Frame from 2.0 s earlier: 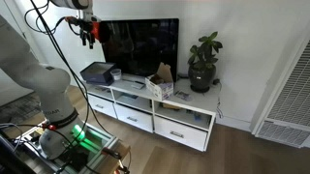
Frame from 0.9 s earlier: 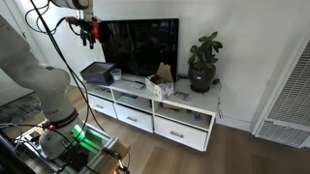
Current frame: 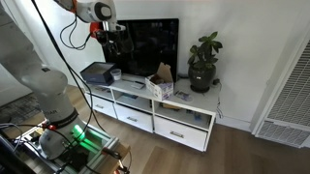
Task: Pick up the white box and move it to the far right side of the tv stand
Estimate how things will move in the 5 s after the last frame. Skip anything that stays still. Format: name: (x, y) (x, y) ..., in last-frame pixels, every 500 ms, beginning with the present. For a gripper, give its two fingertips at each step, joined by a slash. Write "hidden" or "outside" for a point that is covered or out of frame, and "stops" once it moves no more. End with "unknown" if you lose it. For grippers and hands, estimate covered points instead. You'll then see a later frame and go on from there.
gripper: (119, 58)/(114, 56) (133, 61)/(128, 60) (144, 67)/(138, 66) (146, 68)/(140, 67) (151, 72)/(146, 70) (159, 78)/(154, 75) (164, 81)/(159, 78) (166, 83)/(160, 80) (168, 88)/(163, 84) (168, 89)/(164, 86) (168, 90)/(167, 88)

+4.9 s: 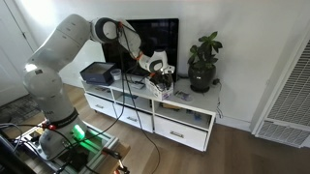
white cardboard box: (160, 85) (160, 85) (159, 85) (157, 85) (159, 84) (165, 87) (175, 95) (184, 101) (193, 107) (205, 106) (208, 101)
gripper: (168, 90)/(166, 88) (168, 89)/(167, 88) (168, 89)/(167, 89) (167, 89)/(166, 89) (168, 88)/(168, 88) (173, 92)/(173, 92) (178, 103)/(178, 103) (179, 104)/(179, 104) (187, 114)/(187, 114) (202, 114)/(203, 113) (206, 107)/(206, 106)

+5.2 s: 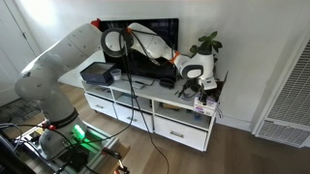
gripper: (205, 105)/(206, 105) (204, 104)/(205, 103) (205, 105)/(205, 104) (205, 105)/(205, 105) (203, 104)/(205, 103) (202, 101)/(206, 96) (204, 100)/(208, 93) (204, 99)/(206, 92) (206, 95)/(206, 87) (203, 93)/(199, 86) (197, 85)/(190, 81)

